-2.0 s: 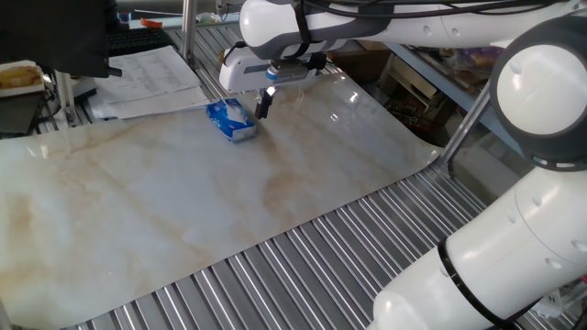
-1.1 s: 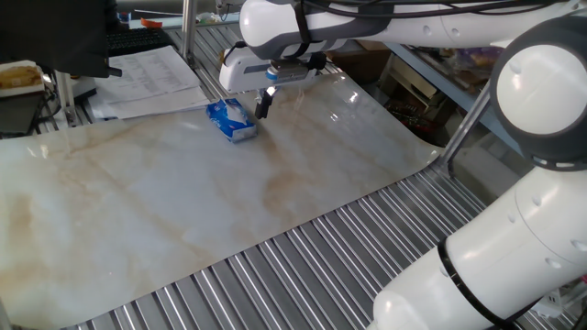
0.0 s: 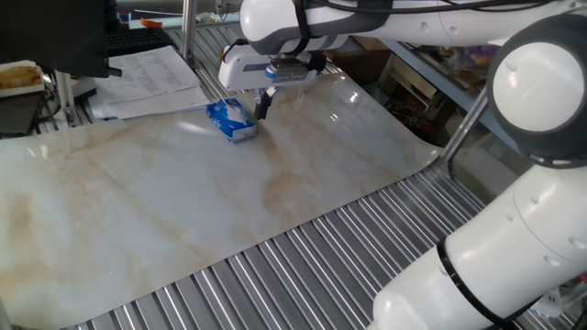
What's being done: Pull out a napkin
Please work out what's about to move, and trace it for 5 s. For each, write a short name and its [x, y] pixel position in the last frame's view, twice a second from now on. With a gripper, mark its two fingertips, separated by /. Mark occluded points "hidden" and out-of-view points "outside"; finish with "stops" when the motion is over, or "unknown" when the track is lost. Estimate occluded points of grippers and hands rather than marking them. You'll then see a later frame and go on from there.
gripper: [260, 119]/[260, 119] [255, 118]/[255, 118] [245, 106]/[245, 106] [227, 101]/[227, 101] [221, 95]/[221, 95] [208, 93]/[208, 93] [197, 86]/[197, 86] [193, 85]/[193, 85] [191, 83]/[191, 83] [191, 77]/[191, 77] [191, 76]/[191, 76]

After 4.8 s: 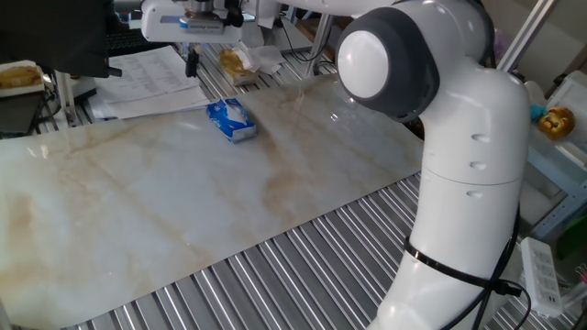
gripper: [192, 76]/[192, 76] [190, 78]/[190, 78] [190, 78]/[190, 78] [188, 81]/[188, 81] [185, 87]/[185, 87] [186, 88]/[186, 88] [192, 88]/[192, 88] [205, 86]/[205, 86] [217, 84]/[217, 84] [228, 82]/[228, 82] [238, 84]/[238, 84]

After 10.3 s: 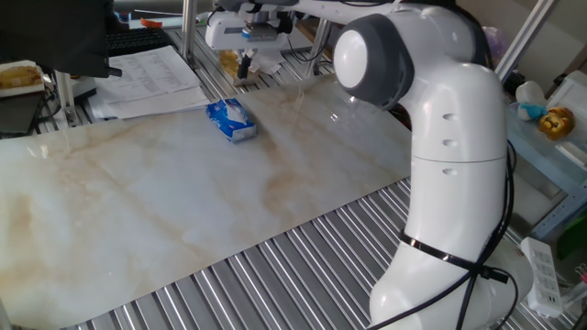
gripper: [242, 78]/[242, 78] [238, 81]/[238, 81] [234, 85]/[234, 85] [230, 90]/[230, 90] [228, 89]/[228, 89] [229, 90]/[229, 90] [228, 90]/[228, 90] [228, 90]/[228, 90] [228, 90]/[228, 90] [242, 88]/[214, 92] [239, 95]/[211, 99]

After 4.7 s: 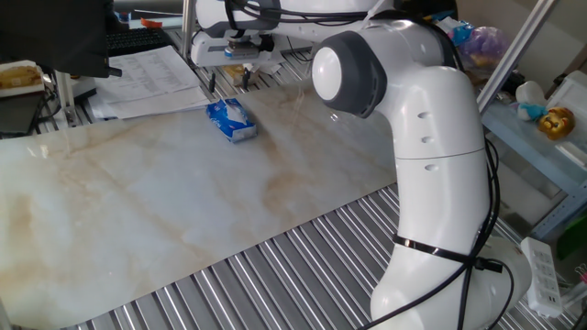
gripper: [242, 89]/[213, 92] [238, 96]/[211, 100] [238, 97]/[210, 101] [241, 98]/[214, 102] [240, 100]/[214, 104] stops

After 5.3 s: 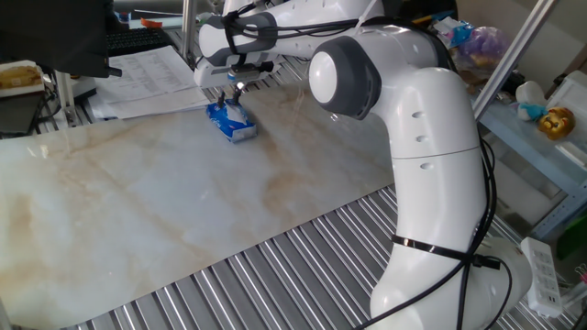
white paper napkin: [234, 112] [234, 112] [234, 112] [234, 111] [233, 107] [232, 102] [230, 96] [229, 90] [230, 86] [232, 83] [238, 86]
gripper: [240, 103]/[214, 109] [240, 103]/[214, 109] [227, 106]/[227, 106] [228, 103]/[228, 103] [229, 99]/[229, 99] [231, 93]/[231, 93] [232, 86]/[232, 86] [235, 77]/[235, 77] [238, 70]/[238, 70] [241, 65]/[241, 65] [242, 59]/[242, 59]

